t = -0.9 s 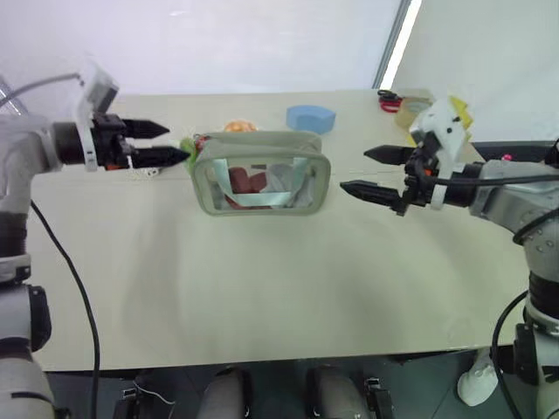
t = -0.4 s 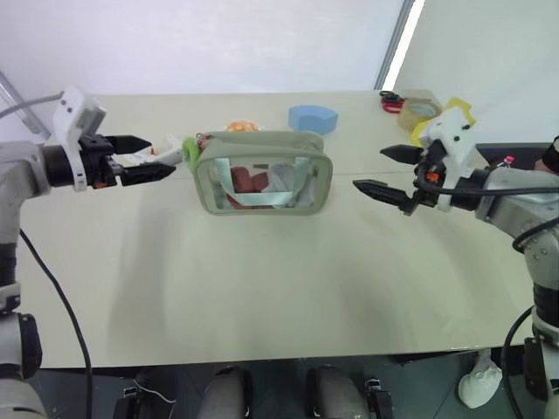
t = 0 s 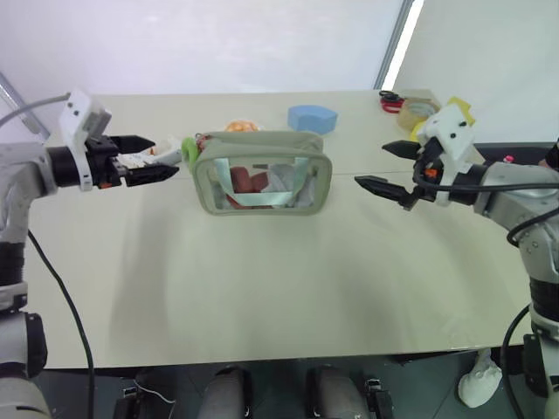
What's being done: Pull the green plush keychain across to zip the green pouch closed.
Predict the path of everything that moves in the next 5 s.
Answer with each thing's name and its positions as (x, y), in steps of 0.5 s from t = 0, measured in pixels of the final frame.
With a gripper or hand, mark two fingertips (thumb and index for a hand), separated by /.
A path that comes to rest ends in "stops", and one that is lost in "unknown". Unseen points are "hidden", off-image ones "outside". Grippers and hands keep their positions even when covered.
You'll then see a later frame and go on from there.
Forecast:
green zippered pouch: (261, 173) (261, 173) (261, 172) (259, 171) (261, 190) (263, 197) (265, 202) (268, 205) stops
green plush keychain: (191, 149) (191, 149) (192, 146) (190, 145) (189, 161) (190, 167) (191, 171) (193, 175) (208, 171) (223, 167) (234, 165)
left gripper: (156, 144)/(180, 169) (183, 117)/(204, 147) (183, 130)/(203, 159) (166, 127)/(187, 157) (168, 144)/(188, 175) (169, 149)/(188, 179) (169, 151)/(187, 179) (172, 157)/(190, 183) (194, 154)/(205, 174) (216, 150)/(220, 164) (229, 151)/(229, 161)
right gripper: (382, 147)/(354, 178) (320, 107)/(298, 145) (305, 131)/(292, 152) (292, 148)/(286, 158) (294, 172)/(289, 181) (302, 183)/(297, 192) (311, 189)/(306, 199) (320, 197)/(314, 207) stops

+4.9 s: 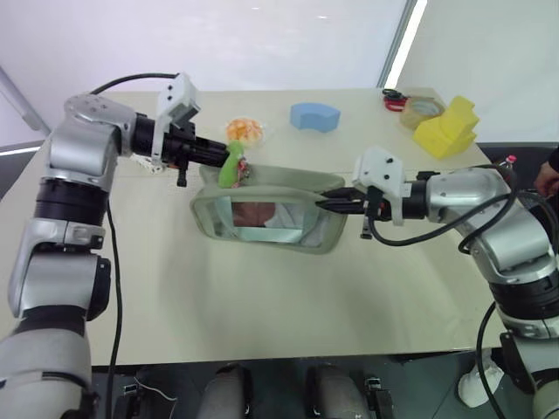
green zippered pouch: (268, 208) (268, 208) (269, 208) (268, 208) (270, 209) (271, 209) (272, 209) (274, 209) (276, 205) (280, 205) (281, 207)
green plush keychain: (232, 165) (238, 165) (244, 165) (246, 163) (247, 164) (248, 165) (250, 161) (253, 157) (328, 139) (371, 180) (368, 217)
left gripper: (231, 148)/(231, 158) (222, 163)/(225, 173) (214, 178)/(219, 189) (208, 185)/(215, 196) (209, 187)/(216, 198) (211, 189)/(218, 200) (212, 188)/(219, 200) (214, 188)/(221, 199) (216, 184)/(224, 195) stops
right gripper: (320, 195)/(314, 204) (319, 193)/(314, 203) (319, 191)/(313, 201) (313, 180)/(309, 194) (285, 164)/(282, 172) (259, 155)/(256, 158) (260, 151)/(257, 154) (260, 147)/(257, 150) (338, 130)/(335, 134) (377, 175)/(373, 180) (369, 211)/(364, 218)
human hand: (549, 192)/(541, 196) (550, 192)/(541, 196) (550, 193)/(541, 197) (548, 192)/(541, 196) (549, 193)/(542, 197) (550, 195)/(542, 198) (551, 196)/(543, 199) (551, 197)/(543, 201) outside (556, 200)/(550, 204) (557, 201)/(552, 206)

